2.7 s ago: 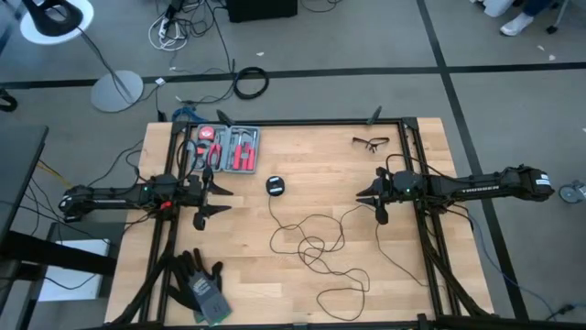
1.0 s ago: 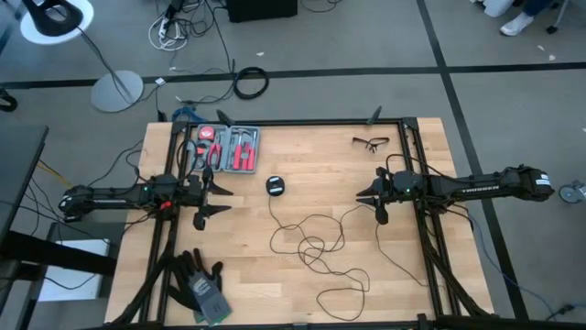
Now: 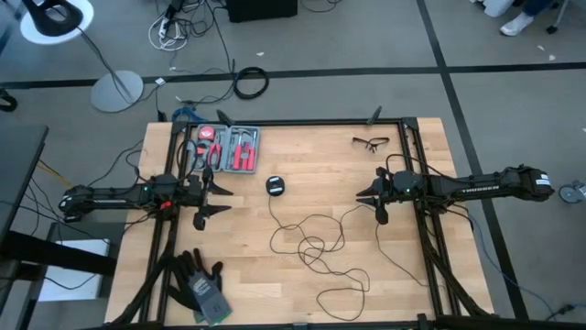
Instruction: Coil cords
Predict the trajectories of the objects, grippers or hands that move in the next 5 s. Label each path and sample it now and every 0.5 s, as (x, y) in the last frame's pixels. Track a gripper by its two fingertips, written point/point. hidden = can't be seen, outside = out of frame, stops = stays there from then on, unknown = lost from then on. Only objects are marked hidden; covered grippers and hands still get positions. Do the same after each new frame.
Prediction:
robot's left gripper: (233, 195)/(231, 207) (233, 195)/(231, 207) (233, 195)/(231, 207) (233, 195)/(231, 207) (233, 195)/(231, 207) (230, 189)/(228, 202) (220, 172)/(219, 186) (226, 167)/(227, 178) (241, 171)/(246, 181) (250, 179)/(256, 185) (259, 181)/(266, 185)

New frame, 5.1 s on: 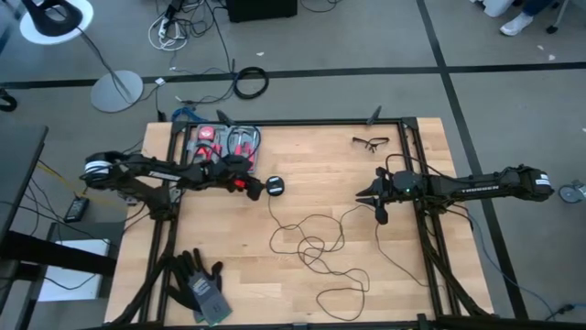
round black cord spool: (275, 186) (279, 186) (282, 186) (284, 175) (271, 177) (262, 182) (257, 182) (256, 181) (264, 179) (278, 178) (293, 178)
robot's left gripper: (261, 181)/(267, 186) (270, 181)/(277, 185) (282, 184)/(282, 184) (286, 174)/(286, 174) (271, 174)/(271, 174) (258, 185)/(258, 185) (257, 183)/(257, 183) (257, 182)/(257, 182) (257, 180)/(257, 180) (281, 179)/(281, 179) (293, 179)/(293, 179)
robot's right gripper: (356, 200)/(356, 195) (356, 199)/(356, 195) (355, 199)/(355, 194) (355, 198)/(355, 194) (354, 198)/(355, 194) (354, 198)/(354, 193) (354, 197)/(354, 193) (354, 197)/(354, 193) (351, 186)/(351, 182) (334, 189)/(334, 185) (305, 186)/(305, 182)

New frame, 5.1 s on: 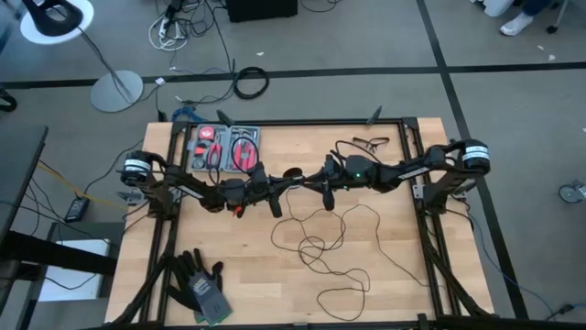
round black cord spool: (293, 178) (294, 178) (294, 179) (298, 187) (302, 186) (304, 182) (303, 179) (300, 177) (300, 175) (301, 176) (289, 169)
robot's left gripper: (293, 179)/(293, 179) (293, 179)/(293, 179) (293, 178)/(295, 182) (278, 180)/(281, 186) (284, 184)/(285, 190) (283, 176)/(285, 182) (283, 174)/(286, 180) (290, 173)/(293, 179) (293, 171)/(295, 177) (296, 174)/(296, 174) (283, 168)/(283, 168)
robot's right gripper: (302, 185)/(303, 181) (300, 183)/(300, 180) (300, 182)/(300, 182) (305, 188)/(305, 188) (310, 189)/(310, 189) (314, 183)/(314, 183) (309, 177)/(309, 177) (307, 178)/(307, 178) (306, 178)/(306, 178) (307, 179)/(307, 179) (309, 170)/(308, 168)

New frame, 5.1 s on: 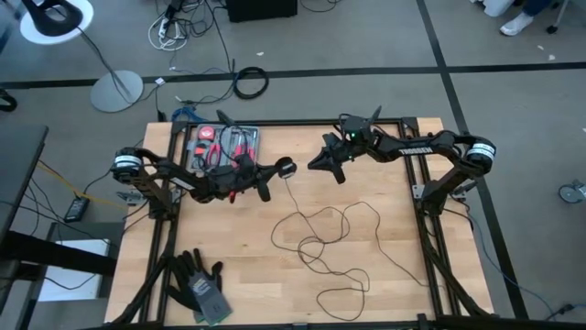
round black cord spool: (286, 168) (274, 164) (275, 168) (278, 173) (278, 171) (278, 168) (277, 165) (279, 171) (279, 175) (280, 174) (278, 169)
robot's left gripper: (279, 167)/(279, 167) (266, 164)/(266, 164) (270, 169)/(270, 169) (272, 173)/(272, 173) (273, 174)/(273, 174) (272, 166)/(272, 166) (272, 165)/(272, 165) (273, 167)/(273, 167) (274, 175)/(274, 175) (274, 173)/(274, 173) (272, 168)/(272, 168)
robot's right gripper: (308, 169)/(308, 167) (324, 187)/(324, 187) (303, 191)/(303, 191) (308, 197)/(308, 197) (290, 209)/(290, 209) (289, 202)/(291, 198) (288, 204)/(291, 197) (280, 202)/(280, 201) (280, 180)/(280, 180) (303, 175)/(303, 175) (300, 196)/(301, 193)

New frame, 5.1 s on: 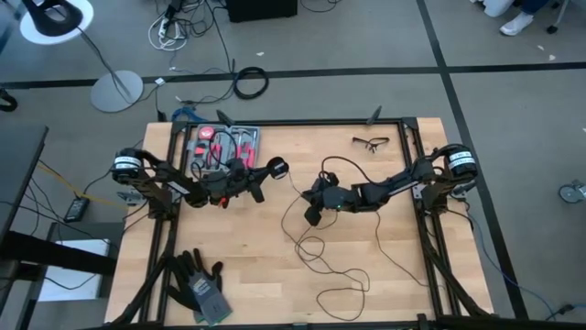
robot's right gripper: (302, 197)/(304, 194) (304, 189)/(306, 187) (305, 185)/(306, 183) (288, 193)/(288, 193) (270, 193)/(270, 193) (295, 169)/(295, 169) (292, 193)/(292, 192) (294, 196)/(295, 194) (290, 200)/(291, 196) (273, 204)/(274, 203) (263, 195)/(263, 195)

